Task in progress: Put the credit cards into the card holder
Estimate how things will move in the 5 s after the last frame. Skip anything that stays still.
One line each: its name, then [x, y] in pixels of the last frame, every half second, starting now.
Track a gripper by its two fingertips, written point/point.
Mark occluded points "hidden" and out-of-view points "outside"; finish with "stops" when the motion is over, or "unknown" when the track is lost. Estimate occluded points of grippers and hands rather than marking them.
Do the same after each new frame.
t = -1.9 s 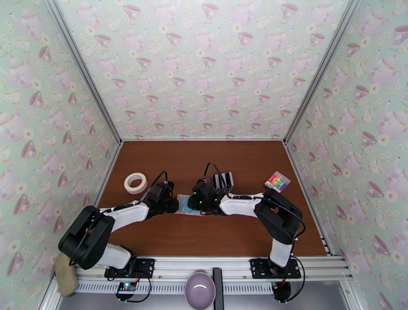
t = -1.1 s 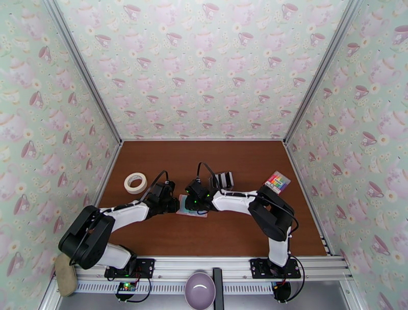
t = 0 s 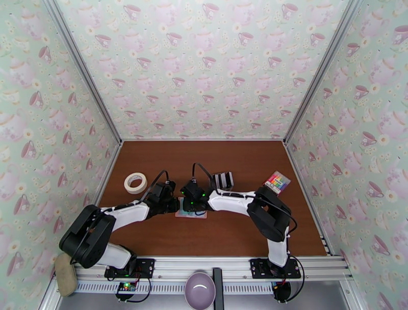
left gripper: [179, 208]/[179, 203] [179, 208]/[179, 203] [180, 208]/[180, 203] [181, 208]/[181, 204] [185, 210]/[185, 204] [189, 212]/[189, 205] [188, 213]/[188, 207] [190, 213]/[190, 207] stops
right gripper: [184, 209]/[184, 205] [183, 209]/[183, 205] [182, 209]/[182, 205] [182, 209]/[182, 204] [187, 206]/[187, 202] [192, 204]/[192, 200] [192, 203]/[192, 199] [191, 203]/[191, 199] [190, 203]/[190, 198] stops

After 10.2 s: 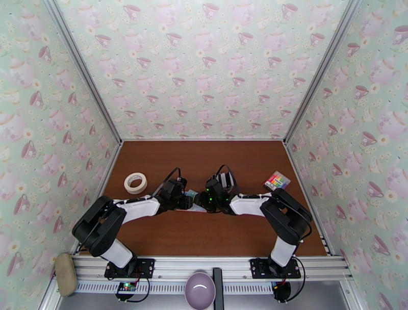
teal credit card: [189, 197] [186, 198] stops
left gripper: [192, 205]/[192, 199] [191, 207]/[191, 201] [186, 209]/[186, 203] stops
right gripper: [193, 202]/[195, 198] [191, 199]/[193, 195] [186, 193]/[187, 188] [186, 193]/[188, 188] [188, 194]/[190, 190] [189, 196]/[190, 192] [188, 196]/[189, 192] [185, 196]/[186, 191] stops

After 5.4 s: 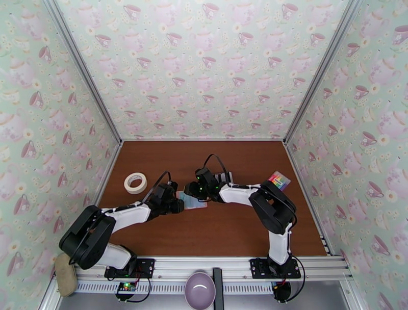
right gripper: [184, 193]/[186, 188] [180, 192]/[182, 188] [177, 192]/[178, 188] [176, 192]/[178, 187] [180, 188]/[182, 182] [198, 182]/[199, 177] [211, 183]/[212, 176] [224, 183]/[224, 176] [226, 184]/[226, 177] stops

